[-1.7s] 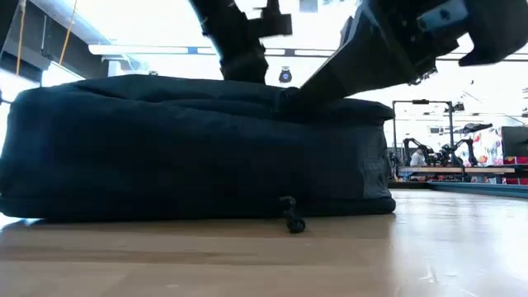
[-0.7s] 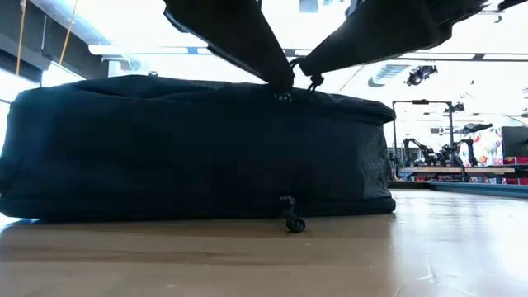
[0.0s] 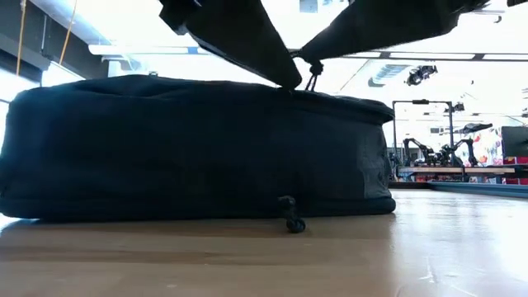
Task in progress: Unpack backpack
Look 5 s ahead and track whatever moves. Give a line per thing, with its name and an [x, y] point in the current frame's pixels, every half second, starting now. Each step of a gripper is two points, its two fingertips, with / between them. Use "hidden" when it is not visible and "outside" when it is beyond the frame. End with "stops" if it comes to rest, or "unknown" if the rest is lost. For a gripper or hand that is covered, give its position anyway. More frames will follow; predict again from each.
black backpack: [196, 148] [223, 143] [251, 138] [274, 134] [280, 135] [287, 136] [289, 136] [289, 136] [289, 136] [294, 137] [296, 140]
left gripper: [291, 87]/[299, 83] [224, 96]/[231, 90] [157, 104]/[163, 97] [104, 111]/[109, 103] outside outside outside outside outside outside outside
right gripper: [305, 60]/[299, 53] [305, 64]/[299, 56] [305, 68]/[299, 60] [305, 71]/[299, 63] outside outside outside outside outside outside outside

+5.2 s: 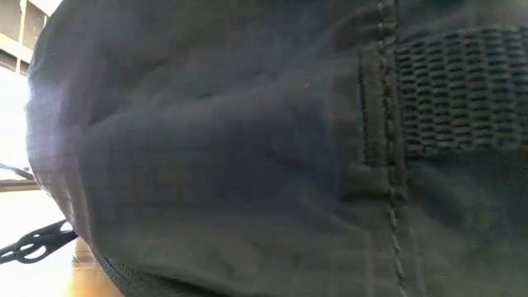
black backpack: [295, 140] [295, 140] [294, 144] [268, 144] [264, 144] [256, 140] [254, 140] [252, 140] [247, 146] [227, 151] [224, 154]
left gripper: outside outside outside [95, 116]/[103, 111] [95, 116]/[103, 111] outside outside outside outside [125, 121]/[134, 117] [128, 129]/[136, 125]
right gripper: outside outside outside outside outside outside outside outside outside [250, 138]/[275, 151] [250, 123]/[274, 138]

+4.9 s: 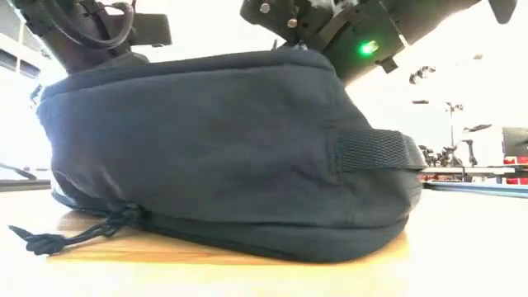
black backpack: [227, 155] [214, 150] stops
blue first aid box: hidden hidden [309, 12] hidden hidden [371, 175] [370, 177] [368, 181] stops
left gripper: [132, 128]/[140, 124] [111, 132]/[120, 128] stops
right gripper: [243, 128]/[268, 144] [276, 103]/[297, 111] outside [334, 140]/[351, 148] [351, 150]/[365, 161] [368, 159]/[380, 173] [374, 164]/[385, 178] [372, 165]/[384, 180] [365, 164]/[380, 179] [356, 163]/[376, 177] [348, 161]/[372, 175]

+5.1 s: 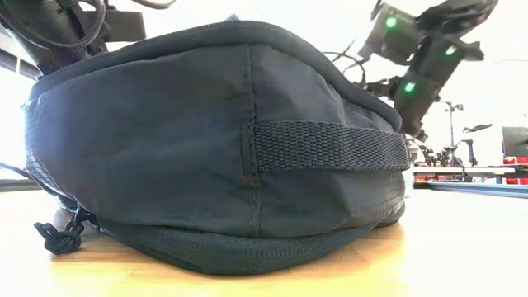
black backpack: [214, 150] [214, 150] [213, 150] [213, 150] [196, 153] [182, 158] [163, 155] [144, 152] [136, 150] stops
white mesh pouch with teal trim: [227, 120] [227, 120] [227, 120] [227, 120] [202, 128] [198, 140] [189, 132] [181, 123] [177, 120] stops
left gripper: [114, 130]/[122, 126] [114, 131]/[123, 127] [115, 133]/[123, 128] [116, 134]/[124, 130] [111, 136]/[120, 132] [91, 136]/[99, 132] [75, 129]/[84, 125] [60, 122]/[68, 118] [54, 120]/[62, 116] stops
right gripper: [346, 161]/[371, 175] [297, 144]/[323, 158] [247, 128]/[275, 141] [198, 111]/[227, 124] [169, 136]/[198, 148] [186, 148]/[198, 155] [212, 107]/[223, 112] [239, 66]/[249, 68] [242, 87]/[254, 89] [229, 149]/[245, 151] [227, 141]/[257, 145]

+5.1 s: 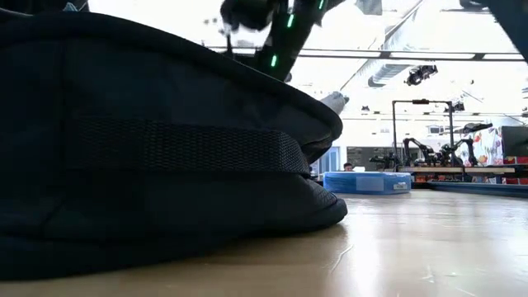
black backpack: [136, 150] [136, 150] [134, 148] [148, 142] [146, 146] [143, 153] [136, 144] [132, 132] [132, 158] [137, 155] [150, 154]
white mesh pouch with teal trim: [177, 120] [177, 120] [169, 116] [190, 111] [187, 118] [185, 126] [177, 119] [169, 114] [169, 136] [169, 134] [179, 110]
left gripper: [51, 120]/[59, 116] [51, 120]/[59, 116] [50, 120]/[58, 116] outside outside outside outside outside [50, 136]/[58, 132] stops
right gripper: [227, 136]/[260, 140] [171, 40]/[179, 44] [124, 103]/[153, 111] outside outside [106, 122]/[133, 130] [103, 122]/[120, 128] [105, 110]/[119, 114] [107, 135]/[122, 139] [111, 124]/[122, 128] [116, 103]/[125, 107]

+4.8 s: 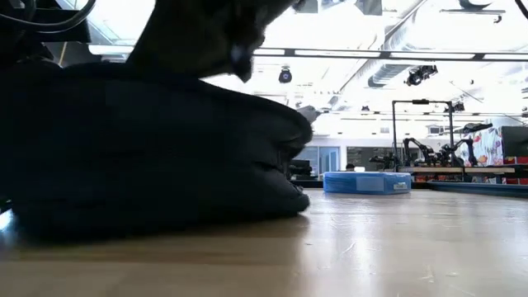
black backpack: [144, 150] [156, 159] [167, 161] [177, 161] [181, 160] [181, 157] [172, 161] [152, 164] [130, 165] stops
white mesh pouch with teal trim: [169, 132] [190, 86] [263, 61] [339, 39] [364, 69] [378, 90] [389, 93] [406, 112] [421, 136] [359, 105] [316, 180]
left gripper: [50, 139]/[58, 134] [50, 139]/[58, 134] [74, 144]/[82, 140] [100, 149]/[109, 147] [118, 104]/[126, 99] [187, 61]/[196, 45] [170, 131]/[180, 122] [113, 162]/[123, 158] [68, 128]/[75, 123] [113, 98]/[121, 86] [123, 49]/[136, 42]
right gripper: [116, 103]/[125, 107] outside outside outside outside outside outside outside [350, 25]/[356, 35] outside outside

